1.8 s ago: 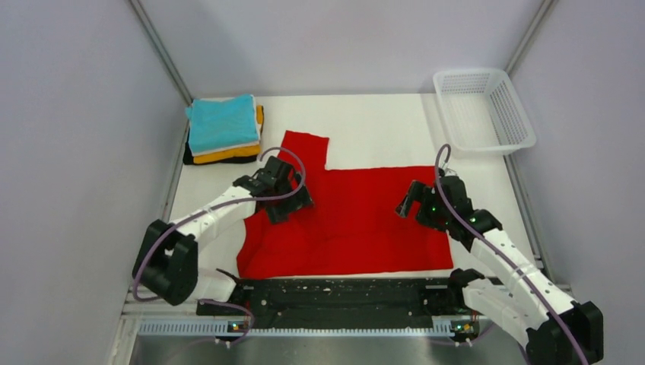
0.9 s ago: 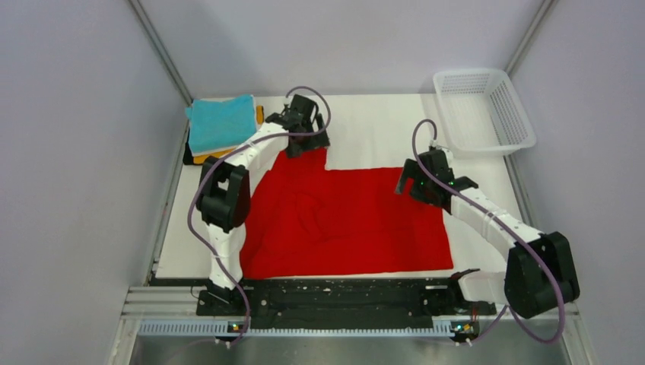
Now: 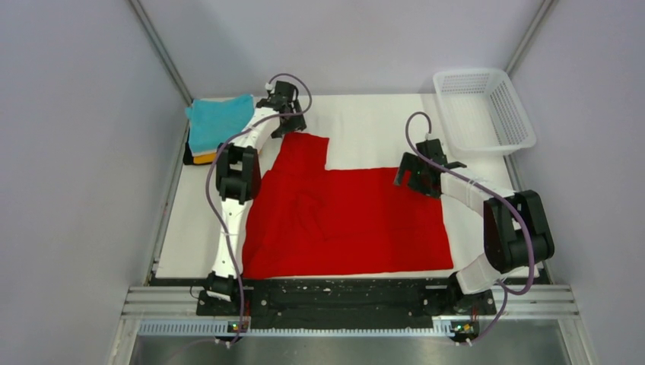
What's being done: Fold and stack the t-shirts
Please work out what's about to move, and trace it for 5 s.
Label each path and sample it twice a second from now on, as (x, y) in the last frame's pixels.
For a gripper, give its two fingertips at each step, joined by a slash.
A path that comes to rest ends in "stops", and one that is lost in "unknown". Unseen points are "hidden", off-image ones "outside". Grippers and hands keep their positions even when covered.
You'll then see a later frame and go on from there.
red t-shirt: (341, 216) (341, 216) (341, 216) (341, 216) (341, 216) (341, 216) (341, 216) (341, 216) (344, 222) (346, 227) (346, 233)
robot's left gripper: (281, 137)/(300, 130) (286, 139)/(298, 136) (295, 137)/(295, 137) (296, 137)/(296, 137) (296, 133)/(296, 133) (297, 134)/(297, 134) (297, 132)/(297, 132) (302, 142)/(302, 142) (293, 172)/(293, 172) (284, 189)/(284, 189) (279, 216)/(279, 216)
robot's right gripper: (397, 184)/(424, 192) (398, 184)/(424, 193) (406, 180)/(433, 190) (417, 155)/(442, 164) (424, 163)/(442, 170) (428, 168)/(435, 171) (432, 169)/(432, 169) (426, 170)/(427, 170) (428, 176)/(429, 177) (435, 179)/(436, 179) (440, 182)/(440, 182)

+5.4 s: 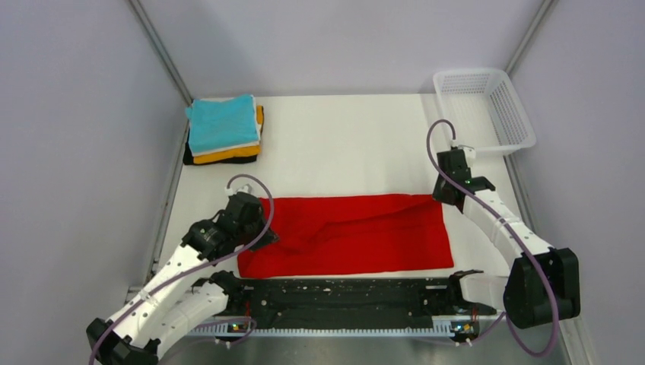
red t-shirt: (346, 235) (346, 236) (346, 236) (347, 232) (356, 208) (363, 185) (358, 179) (358, 178) (358, 178) (358, 178) (359, 188)
robot's left gripper: (277, 239)/(277, 239) (268, 265)/(292, 252) (296, 245)/(321, 235) (295, 252)/(319, 239) (315, 187)/(334, 169) (344, 129)/(358, 113) (332, 124)/(348, 109) (309, 138)/(334, 128) (299, 241)/(318, 236) (320, 247)/(328, 244) (332, 259)/(332, 259)
robot's right gripper: (441, 195)/(444, 196) (430, 195)/(460, 205) (402, 197)/(429, 203) (391, 206)/(415, 212) (382, 225)/(406, 228) (362, 258)/(384, 255) (369, 231)/(395, 229) (390, 233)/(415, 238) (395, 251)/(408, 255) (393, 252)/(396, 253) (394, 261)/(395, 261)

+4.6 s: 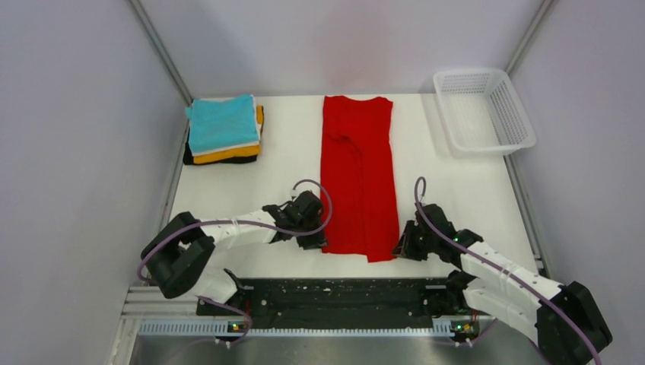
red t-shirt: (358, 178) (359, 189) (358, 185) (356, 170) (357, 161) (356, 158) (356, 158) (356, 158) (356, 158) (356, 158) (360, 186)
robot's left gripper: (323, 246)/(328, 245) (332, 264)/(332, 264) (344, 246)/(344, 246) (334, 202)/(334, 202) (328, 172)/(328, 172) (323, 166)/(325, 165) (306, 162)/(329, 153) (295, 204)/(319, 194) (319, 211)/(332, 205) (326, 207)/(326, 207) (321, 236)/(321, 236)
robot's right gripper: (393, 252)/(395, 253) (395, 264)/(395, 264) (391, 246)/(391, 246) (385, 203)/(386, 203) (387, 173)/(387, 173) (387, 165)/(387, 165) (378, 151)/(399, 159) (384, 195)/(408, 202) (390, 199)/(401, 204) (391, 204)/(392, 204) (393, 236)/(393, 236)

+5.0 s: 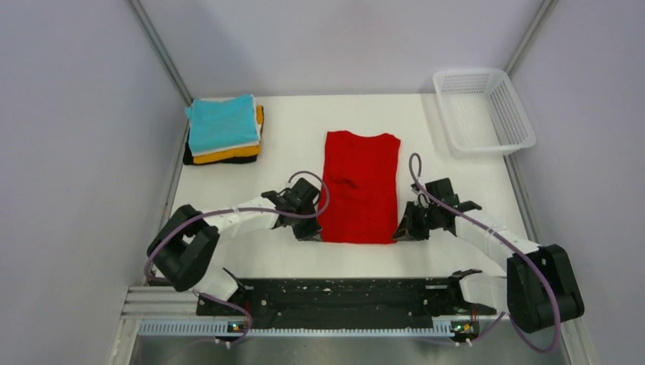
red t-shirt: (361, 189) (360, 177) (360, 163) (360, 156) (359, 157) (359, 160) (363, 172) (371, 192) (372, 193) (357, 185) (310, 160)
robot's left gripper: (320, 238)/(320, 238) (322, 190)/(322, 190) (325, 141)/(325, 141) (329, 128)/(329, 128) (316, 133)/(338, 126) (335, 141)/(355, 132) (334, 178)/(351, 168) (322, 204)/(345, 195) (327, 193)/(348, 187) (346, 186)/(346, 186) (285, 151)/(285, 151)
robot's right gripper: (392, 238)/(393, 238) (395, 204)/(395, 204) (403, 162)/(404, 162) (402, 146)/(402, 146) (392, 138)/(411, 147) (362, 147)/(375, 156) (367, 175)/(380, 186) (378, 190)/(397, 197) (393, 179)/(417, 186) (398, 181)/(423, 188) (400, 180)/(425, 187)

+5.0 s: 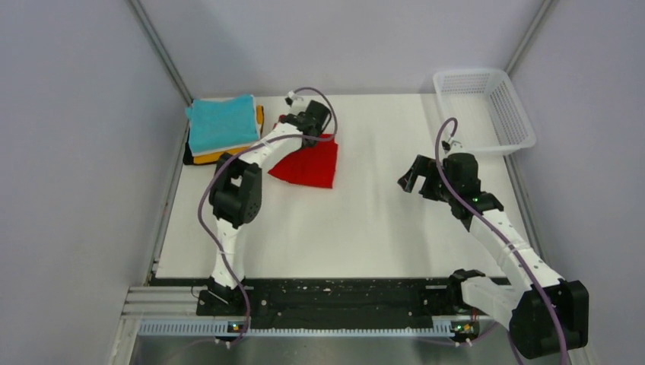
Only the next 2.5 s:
red t-shirt: (304, 157) (265, 118) (258, 89) (248, 100) (238, 113) (232, 121)
robot's left gripper: (280, 146)/(280, 146) (256, 102)/(256, 102) (245, 74)/(245, 74) (208, 90)/(208, 90) (184, 109)/(194, 108) (186, 125)/(212, 116)

